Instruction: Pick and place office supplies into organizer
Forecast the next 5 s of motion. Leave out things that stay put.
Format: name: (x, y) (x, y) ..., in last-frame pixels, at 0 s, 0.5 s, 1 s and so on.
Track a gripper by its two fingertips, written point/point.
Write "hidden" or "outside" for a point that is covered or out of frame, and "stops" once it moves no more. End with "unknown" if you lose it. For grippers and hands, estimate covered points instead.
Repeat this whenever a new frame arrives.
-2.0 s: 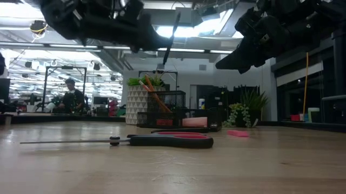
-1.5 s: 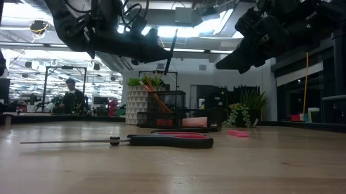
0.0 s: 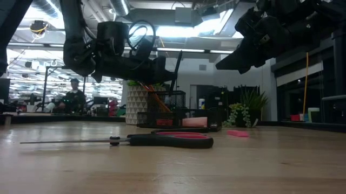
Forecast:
black pen: (176, 73) (177, 85) (180, 101) stops
robot's left gripper: (175, 79)/(176, 78) (174, 80)/(177, 79) (178, 69)/(181, 69) (173, 51)/(174, 51) (150, 43)/(150, 43) (131, 57)/(131, 57) (126, 52)/(126, 52) (118, 46)/(118, 46) (115, 54)/(115, 54) stops
robot's right gripper: (216, 69)/(216, 69) (216, 69)/(216, 69) (216, 69)/(216, 69) (219, 75)/(219, 75) (219, 74)/(218, 74) (220, 66)/(219, 66) (233, 48)/(233, 48) (233, 90)/(233, 91) (228, 107)/(231, 108) (231, 116)/(243, 118) (229, 129)/(241, 129)

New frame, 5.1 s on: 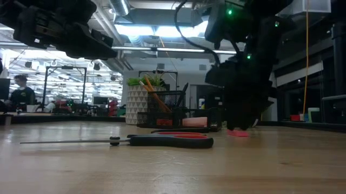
pink eraser: (237, 133) (239, 133) (241, 133) (239, 131) (238, 129) (232, 123) (207, 99) (167, 78) (159, 77) (155, 77) (158, 79)
robot's left gripper: (115, 54)/(115, 54) (115, 55)/(115, 55) (115, 55)/(115, 55) (115, 55)/(115, 55) (117, 56)/(117, 56) (117, 56)/(117, 56) (117, 55)/(116, 55) (107, 50)/(107, 50) stops
robot's right gripper: (230, 132)/(242, 132) (234, 142)/(247, 141) (239, 142)/(251, 139) (241, 142)/(245, 140) (240, 142)/(244, 140) (227, 128)/(231, 127) (203, 103)/(206, 103) (160, 79)/(163, 81) (149, 74)/(153, 76) (152, 78)/(156, 80) (156, 83)/(160, 84)

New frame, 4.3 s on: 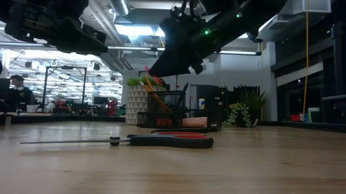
pink eraser: (154, 76) (157, 78) (159, 81) (162, 84) (160, 94) (157, 103) (159, 109) (161, 113) (161, 114) (162, 122) (163, 122)
robot's right gripper: (150, 76)/(154, 78) (154, 81)/(158, 82) (157, 84)/(161, 84) (159, 84)/(162, 84) (158, 96)/(162, 95) (156, 110)/(159, 108) (158, 115)/(161, 113) (158, 115)/(161, 113) (154, 110)/(158, 107) (153, 111)/(157, 107) (154, 76)/(154, 75)

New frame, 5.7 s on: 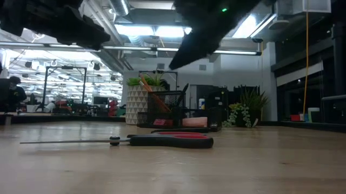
red and black scissors: (132, 141) (132, 141) (132, 141) (132, 141) (132, 141) (132, 140) (131, 139) (129, 138) (126, 137) (124, 105) (137, 43)
robot's left gripper: (109, 37)/(109, 37) (137, 38)/(137, 38) (168, 69)/(168, 69) (186, 75)/(185, 74) (180, 105)/(178, 104) (178, 113)/(176, 113) (172, 140)/(169, 142) (158, 145)/(156, 146) (154, 147)/(153, 147) (149, 108)/(148, 108) (162, 41)/(161, 40)
robot's right gripper: (171, 73)/(171, 73) (205, 44)/(205, 44) (213, 46)/(213, 47) (215, 53)/(215, 53) (217, 58)/(217, 58) (218, 60)/(217, 60) (218, 61)/(218, 61) (218, 61)/(218, 61) (218, 61)/(218, 61) (219, 64)/(219, 64) (220, 65)/(219, 65)

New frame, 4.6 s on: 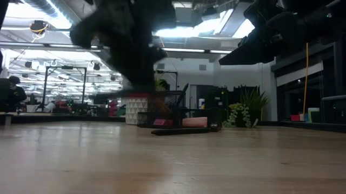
red and black scissors: (124, 94) (141, 31) (167, 11) (179, 18) (177, 32) (179, 47) (180, 62) (181, 70) (180, 74) (180, 82) (179, 89)
robot's left gripper: (151, 97)/(150, 97) (165, 25)/(164, 25) outside (188, 7)/(188, 6) (175, 22)/(175, 22) (179, 39)/(180, 39) (182, 52)/(182, 52) (183, 61)/(183, 61) (183, 62)/(183, 62) (183, 67)/(184, 67) (183, 58)/(185, 57)

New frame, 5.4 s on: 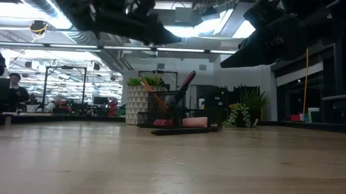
robot's left gripper: (181, 40)/(181, 40) (167, 36)/(167, 36) (154, 41)/(154, 41) (150, 39)/(150, 39) (158, 58)/(158, 58) (167, 65)/(166, 64) (169, 83)/(169, 81) (178, 95)/(179, 94) (176, 110)/(179, 109) (176, 130)/(179, 130) (171, 135)/(172, 136)
robot's right gripper: (221, 68)/(221, 68) (219, 64)/(219, 64) (214, 47)/(213, 47) (214, 39)/(214, 39) (215, 39)/(215, 39) (216, 44)/(216, 44) (216, 46)/(216, 46) (213, 55)/(213, 55) (212, 55)/(212, 55) stops

